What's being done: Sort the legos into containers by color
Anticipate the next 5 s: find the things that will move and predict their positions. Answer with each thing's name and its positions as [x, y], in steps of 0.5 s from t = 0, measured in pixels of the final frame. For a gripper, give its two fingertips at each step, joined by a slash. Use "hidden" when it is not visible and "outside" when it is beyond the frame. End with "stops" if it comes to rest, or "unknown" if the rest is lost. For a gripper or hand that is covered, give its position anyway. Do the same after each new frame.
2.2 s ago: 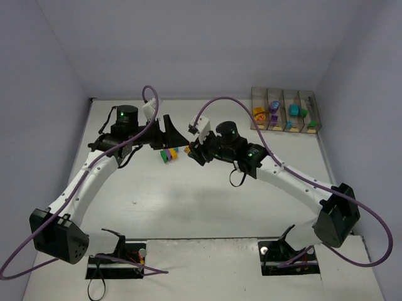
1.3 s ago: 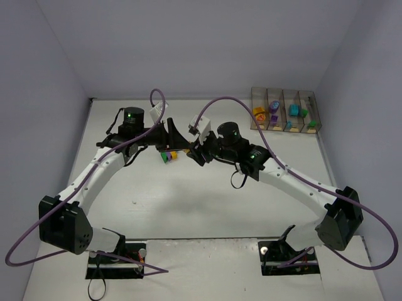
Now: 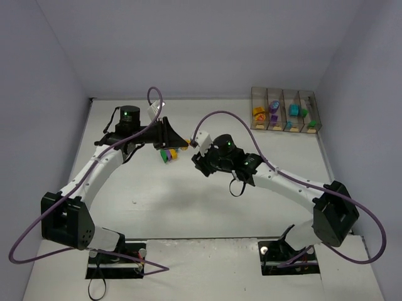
small orange brick: [185, 144] hidden hidden [165, 158] [166, 157] [169, 157] [170, 157] [172, 156] [173, 156] [173, 154] [208, 131]
robot's left gripper: [186, 146]/[188, 146] [175, 153]/[178, 152] [163, 156]/[167, 156] [164, 157]/[168, 156] [165, 157]/[168, 156] [166, 153]/[169, 153] [171, 157]/[174, 161] [175, 155]/[177, 159] [174, 153]/[177, 157] [175, 153]/[178, 157] [169, 145]/[183, 157]
robot's right gripper: [196, 166]/[201, 158] [259, 114]/[267, 114] [302, 107]/[308, 112] [304, 111]/[310, 116] [303, 106]/[313, 117] [281, 92]/[291, 98] [198, 129]/[205, 131] [175, 149]/[180, 150] [172, 154]/[176, 154] [172, 156]/[173, 156] [202, 129]/[204, 129]

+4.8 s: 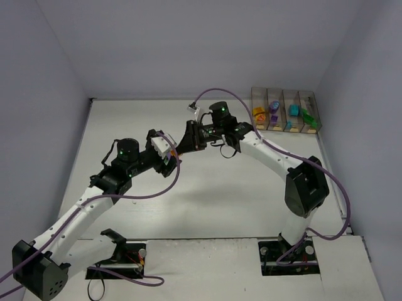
small orange brick: [174, 152] [239, 113] [261, 110] [261, 110] hidden hidden hidden [261, 110] stops
teal brick: hidden [175, 148] [175, 148] [175, 148] [175, 148] [175, 148] hidden hidden hidden [180, 146] [185, 143]
long orange brick: hidden [173, 152] [173, 152] [173, 152] [173, 152] [173, 152] [173, 152] [172, 152] [171, 153] hidden [180, 142]
curved purple brick: hidden [168, 154] hidden [168, 154] [168, 154] [168, 154] [168, 154] [168, 154] hidden hidden [176, 141]
small green brick: [164, 156] [164, 156] hidden hidden [164, 156] [164, 156] [164, 156] [164, 156] [163, 156] hidden [171, 144]
robot's left gripper: [171, 145]/[182, 159] [164, 153]/[180, 160] [157, 162]/[174, 164] [154, 166]/[171, 165] [153, 150]/[169, 152] [162, 149]/[178, 149] [160, 153]/[177, 149] [162, 157]/[177, 153] [166, 158]/[176, 155] [169, 149]/[180, 149] [176, 147]/[185, 149]
robot's right gripper: [175, 153]/[177, 153] [245, 108]/[248, 108] [259, 104]/[262, 105] [252, 105]/[261, 106] [224, 127]/[231, 127] [229, 143]/[236, 144] [229, 148]/[237, 149] [229, 149]/[237, 150] [229, 151]/[236, 152] [205, 143]/[214, 142] [184, 147]/[192, 147]

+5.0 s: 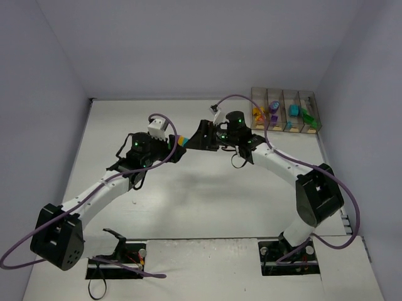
teal brick: [185, 142] [187, 146] [186, 146] [186, 146] [191, 149] [241, 125] [279, 114] [291, 117] hidden [291, 120] [291, 120]
long orange brick: [180, 142] [181, 144] [180, 144] [180, 144] [182, 145] [175, 140] [172, 144] [172, 146] [174, 146] [175, 146] [177, 145]
small green brick: [171, 144] [171, 145] [170, 145] [170, 145] [171, 146] [164, 141] [161, 144] [161, 146] [162, 146] stops
robot's left gripper: [176, 147]/[185, 149] [176, 149]/[185, 152] [175, 149]/[184, 151] [175, 149]/[184, 151] [176, 151]/[185, 153] [167, 144]/[177, 144] [164, 149]/[174, 149] [164, 153]/[174, 154] [165, 153]/[175, 154] [168, 151]/[177, 153] [169, 150]/[178, 153]
robot's right gripper: [184, 147]/[192, 147] [183, 142]/[187, 143] [182, 143]/[187, 144] [182, 145]/[186, 146] [186, 147]/[189, 148] [231, 130]/[235, 132] [293, 104]/[297, 107] [288, 108]/[296, 112] [279, 106]/[287, 111] [193, 128]/[203, 129] [176, 137]/[185, 138]

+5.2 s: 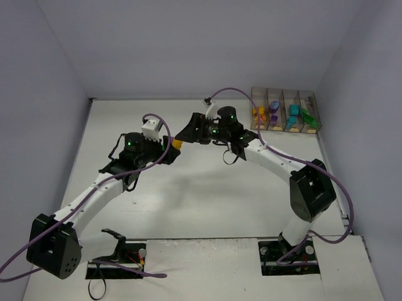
long orange brick: [177, 145] [177, 144] [186, 142] [198, 141] [200, 147] [202, 148] [202, 150] [202, 151] [203, 153] [204, 155] [232, 126]
curved purple brick: [172, 144] [172, 144] [182, 140] [193, 139] [194, 146] [196, 147] [196, 149] [196, 151] [196, 153] stops
small green brick: [165, 145] [165, 145] [175, 142] [188, 140] [189, 148] [190, 149] [190, 151] [190, 153] [190, 156] stops
robot's left gripper: [169, 149]/[179, 151] [169, 148]/[179, 151] [165, 148]/[179, 150] [167, 141]/[178, 145] [176, 143]/[183, 150] [187, 149]/[192, 156] [193, 150]/[196, 155] [196, 153]/[198, 155] stops
robot's right gripper: [175, 139]/[183, 140] [173, 145]/[178, 145] [178, 143]/[181, 143] [196, 141]/[198, 140] [201, 144]/[202, 143] [202, 147]/[202, 145] [201, 150]/[201, 148] [201, 151]/[201, 149] [201, 153]/[201, 151] [202, 156]/[202, 154] [230, 126]/[233, 125]

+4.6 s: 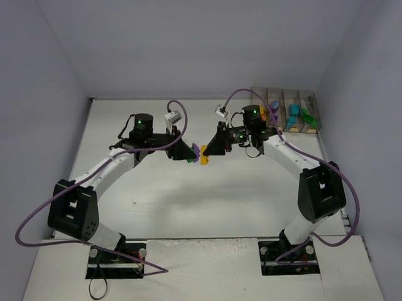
long orange brick: [205, 155] [242, 115] [254, 108] [259, 99] [259, 98] hidden [259, 98] stops
curved purple brick: [195, 153] [195, 155] [194, 157] [194, 157] [194, 158] [193, 157] [189, 156] [188, 154] [187, 152] [189, 151] [212, 142]
small green brick: [190, 156] [190, 158] [189, 159] [189, 160] [189, 160] [188, 161] [185, 159] [184, 157] [182, 155] stops
robot's left gripper: [195, 154]/[197, 156] [195, 156]/[196, 158] [193, 158]/[195, 160] [193, 158]/[195, 160] [193, 159]/[195, 161] [192, 158]/[194, 160] [189, 157]/[191, 159] [187, 154]/[189, 157] [186, 152]/[189, 154] [185, 153]/[188, 155] [185, 149]/[188, 152]
robot's right gripper: [203, 153]/[204, 151] [241, 112]/[245, 112] [252, 103]/[257, 103] [259, 88]/[263, 87] [251, 96]/[263, 96] [226, 93]/[234, 91] [191, 140]/[199, 139] [183, 147]/[190, 145] [185, 148]/[189, 147] [187, 149]/[188, 149] [203, 145]/[204, 144]

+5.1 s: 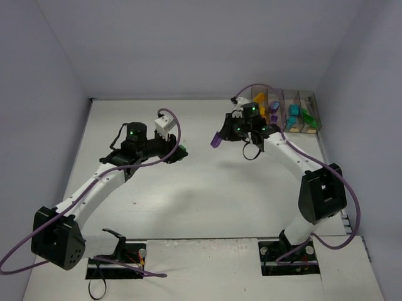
curved purple brick: [217, 140] [275, 112] [275, 117] hidden [276, 117] [276, 117] [276, 117] [276, 117] hidden [276, 117] [276, 117]
small green brick: [182, 152] [180, 159] [179, 158] [181, 153] [182, 151] [184, 154] [188, 154] [203, 142] [237, 120] hidden hidden
robot's left gripper: [185, 150]/[188, 152] [183, 157]/[186, 159] [182, 156]/[185, 159] [183, 152]/[186, 154] [185, 149]/[188, 152] [185, 153]/[187, 157] [186, 152]/[189, 156] [185, 152]/[189, 159] [171, 147]/[185, 158] [158, 157]/[174, 165] [156, 158]/[173, 165]
robot's right gripper: [218, 136]/[220, 135] [277, 101]/[279, 102] [270, 107]/[279, 108] [238, 101]/[248, 100] [199, 133]/[207, 132] [184, 147]/[190, 146] [179, 154]/[185, 153] [180, 155]/[182, 155] [240, 114]/[244, 114] [302, 103]/[306, 104] [307, 109]/[312, 109]

